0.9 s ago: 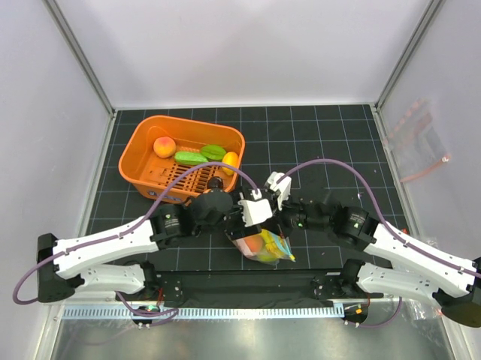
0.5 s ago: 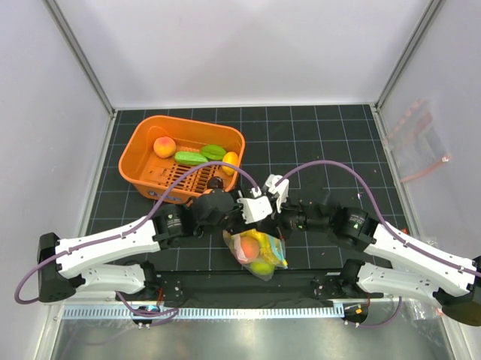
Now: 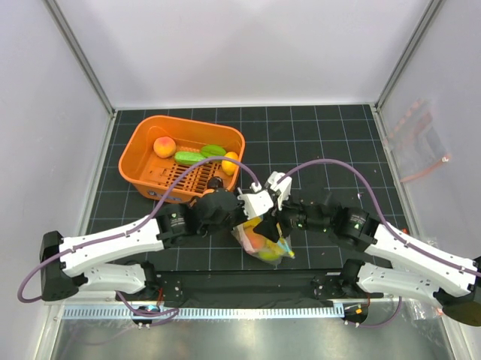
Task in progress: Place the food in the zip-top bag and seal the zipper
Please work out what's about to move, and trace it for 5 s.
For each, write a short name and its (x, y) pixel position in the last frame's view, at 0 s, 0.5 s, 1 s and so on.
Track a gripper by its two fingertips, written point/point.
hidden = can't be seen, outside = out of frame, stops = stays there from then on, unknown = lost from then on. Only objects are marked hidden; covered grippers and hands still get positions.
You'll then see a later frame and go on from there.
clear zip-top bag of toy food: (262, 237) (247, 216) (248, 212) (249, 211) (249, 209) (253, 211) (250, 220) (253, 228) stops
robot's left gripper: (247, 204)/(247, 204) (232, 185)/(232, 185) (229, 184)/(229, 184) (228, 184)/(228, 184) (227, 184)/(227, 184) (228, 181)/(243, 198) (260, 186)/(269, 210) (273, 204)/(274, 218) (274, 206)/(274, 215) (276, 214)/(275, 225) (278, 218)/(278, 224)
robot's right gripper: (254, 230)/(261, 218) (257, 221)/(270, 204) (270, 210)/(287, 197) (281, 201)/(293, 196) (280, 201)/(282, 201) (278, 205)/(279, 204) (272, 213)/(272, 213) (274, 220)/(275, 219) (272, 222)/(272, 221) stops

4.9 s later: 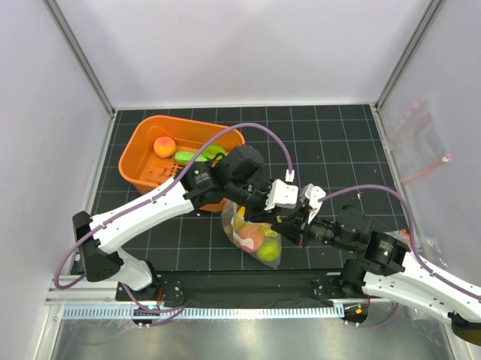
clear zip-top bag of toy food: (253, 232) (253, 228) (253, 226) (253, 225) (253, 230) (256, 231) (273, 225) (285, 220) (287, 215) (263, 201) (253, 197)
robot's left gripper: (280, 216)/(278, 224) (281, 218)/(280, 219) (269, 202)/(269, 203) (272, 205)/(273, 206) (272, 217)/(272, 218) (272, 214)/(272, 215) (275, 204)/(275, 205) (265, 196)/(266, 197) (241, 196)/(241, 197) (218, 194)/(218, 195) (192, 190)/(219, 198)
robot's right gripper: (271, 226)/(272, 225) (276, 221)/(277, 220) (294, 206)/(294, 206) (278, 215)/(284, 208) (274, 218)/(281, 208) (276, 214)/(276, 214) (307, 201)/(307, 201) (333, 194)/(333, 194) (329, 190)/(329, 190) (299, 168)/(299, 168) (276, 159)/(293, 158)

